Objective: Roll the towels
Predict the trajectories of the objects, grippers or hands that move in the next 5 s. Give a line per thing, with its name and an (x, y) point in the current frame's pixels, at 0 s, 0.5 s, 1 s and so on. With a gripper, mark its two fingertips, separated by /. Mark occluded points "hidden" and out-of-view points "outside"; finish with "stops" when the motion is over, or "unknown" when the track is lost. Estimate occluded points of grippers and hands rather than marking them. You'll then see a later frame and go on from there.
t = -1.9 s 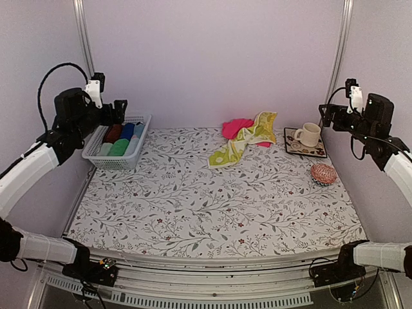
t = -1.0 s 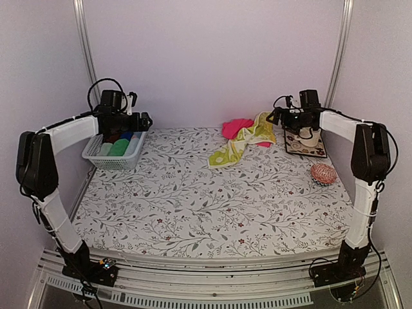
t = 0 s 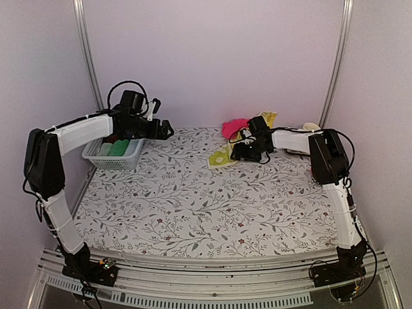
green and white patterned towel: (245, 140) (251, 133) (256, 126) (261, 112) (246, 133) (243, 140) (264, 172) (259, 190) (258, 192) (258, 192) (253, 183)
robot's left gripper: (155, 133)/(174, 133) (154, 134)/(173, 135) (156, 130)/(175, 131) (161, 130)/(179, 130) (164, 126)/(181, 126) (169, 130)/(184, 131) (191, 135)/(206, 137) (212, 160)/(225, 159) (221, 166)/(229, 165) (225, 168)/(230, 167) (228, 169)/(228, 169)
robot's right gripper: (232, 158)/(245, 159) (238, 156)/(239, 156) (245, 121)/(245, 121) (264, 63)/(264, 63) (258, 51)/(259, 51) (254, 80)/(254, 79) (285, 135)/(286, 135) (298, 178)/(299, 178) (299, 182)/(300, 182) (297, 180)/(298, 180) (295, 177)/(296, 177)

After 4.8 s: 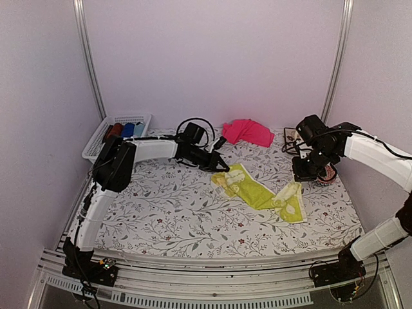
green and white patterned towel: (258, 192) (243, 164) (233, 178) (224, 193) (220, 199) stops
robot's left gripper: (228, 170)/(228, 170) (209, 134)/(209, 134) (182, 146)/(183, 146) (173, 168)/(189, 170) (172, 166)/(186, 165) (179, 177)/(191, 177) (176, 180)/(189, 180) (183, 173)/(197, 175) (177, 182)/(189, 187) (173, 189)/(184, 194) (169, 185)/(181, 187)
robot's right gripper: (297, 179)/(297, 179) (290, 151)/(290, 151) (289, 166)/(290, 166) (281, 182)/(293, 180) (278, 188)/(291, 188) (277, 191)/(287, 192) (277, 190)/(285, 190) (277, 189)/(286, 190) (277, 189)/(286, 190) (277, 189)/(285, 189) (246, 157)/(256, 154)

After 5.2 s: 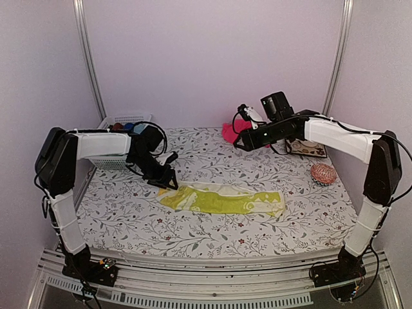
robot's left gripper: (167, 187)/(177, 188) (167, 191)/(177, 191) (168, 193)/(175, 193) (171, 195)/(171, 195) (176, 181)/(176, 181) (177, 182)/(177, 182) (177, 178)/(177, 178) (175, 179)/(178, 179) (174, 168)/(182, 169) (187, 166)/(188, 165) (194, 169)/(190, 168)
robot's right gripper: (235, 145)/(244, 142) (233, 159)/(242, 155) (228, 157)/(238, 153) (218, 157)/(225, 153) (198, 174)/(203, 170) (194, 184)/(198, 179) (198, 194)/(200, 191) (200, 193)/(200, 192) (200, 189)/(200, 189) stops

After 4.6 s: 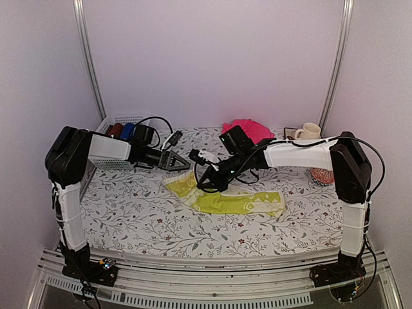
green and white patterned towel: (221, 197) (221, 197) (221, 197) (221, 197) (221, 197) (221, 194) (220, 195) (220, 195) (220, 196) (223, 185) (222, 157)
robot's left gripper: (189, 167)/(189, 166) (195, 170)/(191, 169) (193, 169)/(190, 168) (190, 169)/(188, 168) (189, 168)/(189, 168) (185, 157)/(185, 157) (181, 163)/(181, 163) (180, 164)/(180, 164) (180, 164)/(180, 164) (180, 159)/(180, 159) (168, 112)/(169, 112)
robot's right gripper: (198, 187)/(198, 186) (199, 187)/(199, 187) (200, 186)/(200, 186) (202, 187)/(202, 186) (203, 185)/(203, 185) (223, 173)/(232, 164) (261, 175)/(275, 173) (275, 187)/(287, 188) (276, 191)/(282, 192) (279, 180)/(279, 180) (284, 129)/(284, 129)

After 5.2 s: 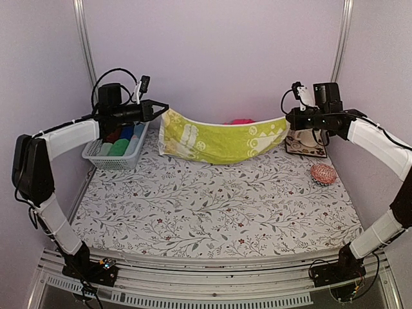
green and white patterned towel: (219, 140) (220, 157) (221, 175) (223, 176) (225, 171) (224, 172) (224, 171) (223, 172) (223, 174) (224, 177) (223, 179)
robot's left gripper: (167, 107)/(167, 107) (155, 120)/(155, 120) (162, 143)/(162, 143) (168, 148)/(168, 148) (172, 147)/(173, 147) (170, 151)/(172, 151) (172, 147)/(173, 147) (170, 147)/(170, 147) (166, 151)/(166, 151) (165, 159)/(165, 159) (164, 163)/(164, 163)
robot's right gripper: (287, 117)/(288, 117) (292, 116)/(292, 115) (277, 144)/(277, 144) (279, 150)/(279, 150) (281, 148)/(281, 148) (281, 152)/(281, 152) (281, 153)/(281, 153) (283, 155)/(283, 155) (285, 163)/(286, 163) (286, 166)/(286, 166) (285, 172)/(285, 172)

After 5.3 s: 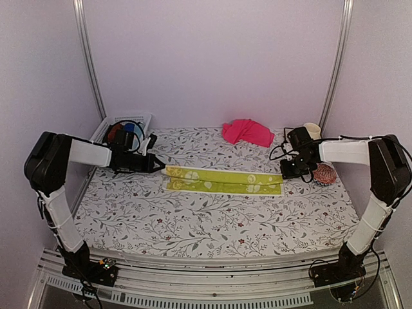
robot's left gripper: (164, 166)/(164, 166) (163, 170)/(164, 170) (160, 173)/(165, 173) (160, 155)/(166, 155) (167, 155)/(173, 154) (170, 183)/(177, 180) (169, 186)/(176, 183) (170, 173)/(179, 170) (170, 173)/(179, 170) (170, 167)/(179, 165) (170, 166)/(179, 163)
robot's right gripper: (286, 174)/(286, 174) (285, 176)/(287, 176) (283, 182)/(287, 182) (277, 166)/(291, 165) (267, 168)/(278, 170) (265, 182)/(276, 184) (267, 181)/(280, 184) (274, 160)/(291, 165) (277, 185)/(291, 191) (275, 180)/(285, 186) (275, 182)/(280, 185)

